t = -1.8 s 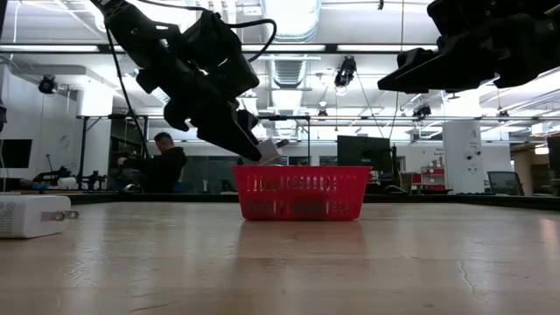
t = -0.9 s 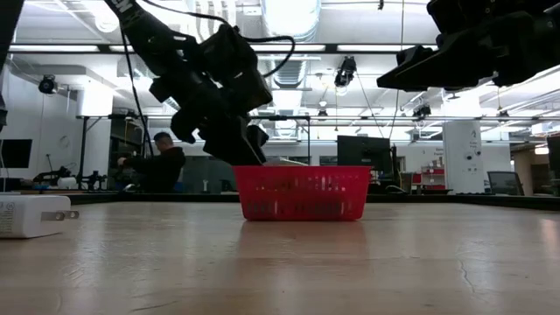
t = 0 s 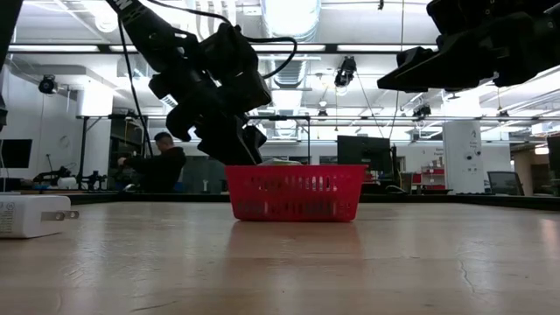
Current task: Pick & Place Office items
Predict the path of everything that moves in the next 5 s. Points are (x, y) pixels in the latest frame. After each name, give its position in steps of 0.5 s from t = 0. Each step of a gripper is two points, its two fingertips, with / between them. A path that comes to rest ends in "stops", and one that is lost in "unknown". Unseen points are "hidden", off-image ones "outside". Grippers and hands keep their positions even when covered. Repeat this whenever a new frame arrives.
robot's left gripper: (266, 182)/(257, 180) (274, 176)/(259, 172) (274, 155)/(260, 151) (235, 142)/(217, 136) (211, 146)/(189, 139) (198, 134)/(174, 124) (164, 139)/(133, 127) (135, 137)/(95, 121) (109, 156)/(62, 140) (68, 173)/(5, 153) (47, 201)/outside

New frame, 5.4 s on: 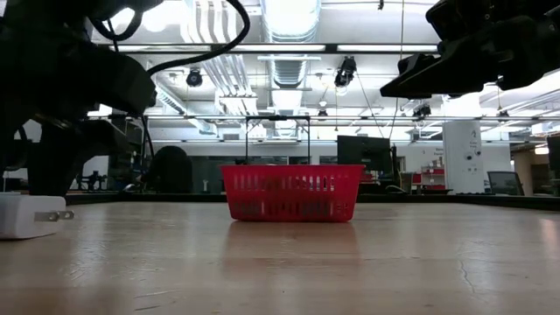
white wall charger: (26, 217) (31, 216) (33, 216) (46, 215) (66, 214) (86, 213) (122, 202) (157, 192) (197, 146) (239, 92) (271, 55)
robot's left gripper: (41, 219)/outside (43, 233)/outside (46, 234)/(1, 237) (49, 234)/(1, 238) (77, 229)/(36, 235) (104, 224)/(68, 231) (136, 216)/(107, 225) (174, 202)/(151, 209) (216, 160)/(200, 164) (256, 99)/(247, 99) (286, 54)/(281, 48)

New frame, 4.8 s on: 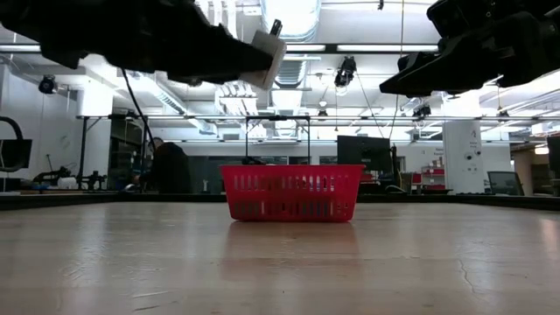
white wall charger: (263, 60) (283, 49) (296, 62) (307, 78) (317, 94) (327, 110) (332, 126) (337, 142) (323, 143) (308, 146) (292, 152)
robot's left gripper: (276, 67)/(268, 62) (295, 55)/(291, 49) (304, 53)/(303, 46) (329, 100)/(330, 95) (334, 107)/(335, 103) (334, 109)/(334, 105) (333, 109)/(334, 105) (343, 143)/(344, 140) (333, 156)/(335, 155) (309, 154)/(309, 154) (294, 152)/(290, 153)
robot's right gripper: (398, 86)/(381, 90) (395, 58)/(380, 64) (408, 56)/(393, 61) (406, 77)/(393, 80) (426, 71)/(410, 75) (448, 50)/(430, 56) (467, 42)/(447, 49) (466, 47)/(446, 54) (466, 49)/(446, 56) (463, 54)/(444, 61) (462, 54)/(443, 61)

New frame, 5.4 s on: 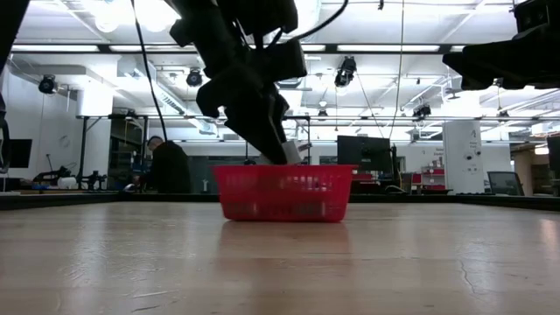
robot's left gripper: (289, 160)/(282, 162) (284, 163)/(275, 165) (284, 163)/(274, 165) (286, 162)/(274, 165) (294, 150)/(282, 151) (308, 127)/(298, 127) (310, 65)/(303, 60) (281, 10)/outside outside outside outside
robot's right gripper: (462, 54)/(443, 61) (462, 54)/(443, 61) (462, 54)/(443, 61) (462, 54)/(443, 61) (462, 55)/(443, 61) (462, 56)/(443, 63) (462, 55)/(443, 62) (462, 52)/(443, 60) (462, 52)/(443, 60) (462, 44)/(444, 54) (453, 46)/(438, 55)

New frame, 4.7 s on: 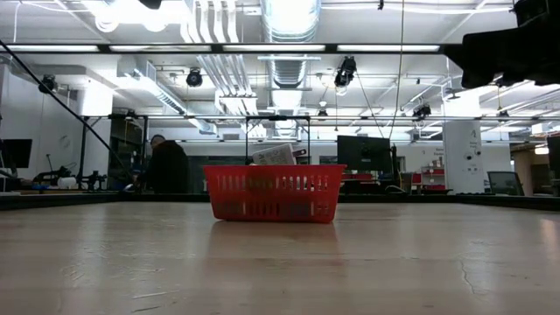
robot's left gripper: outside outside outside outside outside (141, 18)/outside (140, 42)/(112, 22) (133, 47)/(106, 29) (139, 78)/(119, 62) stops
robot's right gripper: (462, 42)/(444, 52) (452, 38)/(439, 48) (453, 35)/(439, 50) (456, 31)/(440, 48) (456, 31)/(440, 47) (458, 44)/(440, 59) (458, 43)/(441, 59) (458, 44)/(440, 60) (454, 69)/(439, 80) (452, 82)/(437, 93) (466, 63)/(445, 77)

